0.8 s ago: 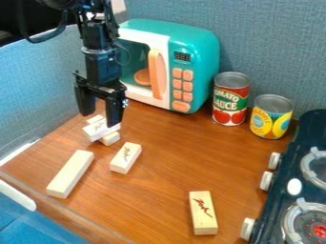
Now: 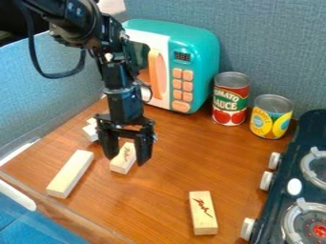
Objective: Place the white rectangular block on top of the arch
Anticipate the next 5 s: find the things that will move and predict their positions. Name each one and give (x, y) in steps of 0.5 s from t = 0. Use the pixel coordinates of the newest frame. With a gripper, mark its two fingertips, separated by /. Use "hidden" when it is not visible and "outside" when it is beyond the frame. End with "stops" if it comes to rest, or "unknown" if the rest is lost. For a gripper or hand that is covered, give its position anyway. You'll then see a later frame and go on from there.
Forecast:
small wooden block with red logo: (126, 157) (126, 157) (126, 157) (124, 157) (122, 156) (120, 156) (115, 148) (110, 139) (104, 130) (101, 125) (100, 122)
black robot gripper: (112, 157)/(142, 164) (107, 157)/(140, 163) (103, 158)/(138, 163) (103, 158)/(136, 162) (105, 157)/(133, 162) (108, 156)/(131, 162) (105, 149)/(125, 155) (100, 139)/(118, 147) (96, 130)/(112, 138) (93, 124)/(108, 132) (92, 121)/(107, 129)

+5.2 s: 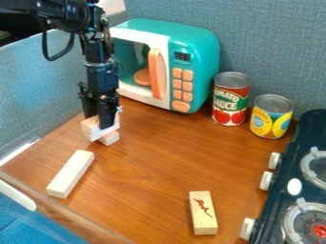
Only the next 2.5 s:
black robot gripper: (92, 120)/(106, 128) (90, 119)/(104, 127) (87, 118)/(105, 126) (86, 117)/(108, 126) (93, 115)/(115, 125) (98, 111)/(121, 123)

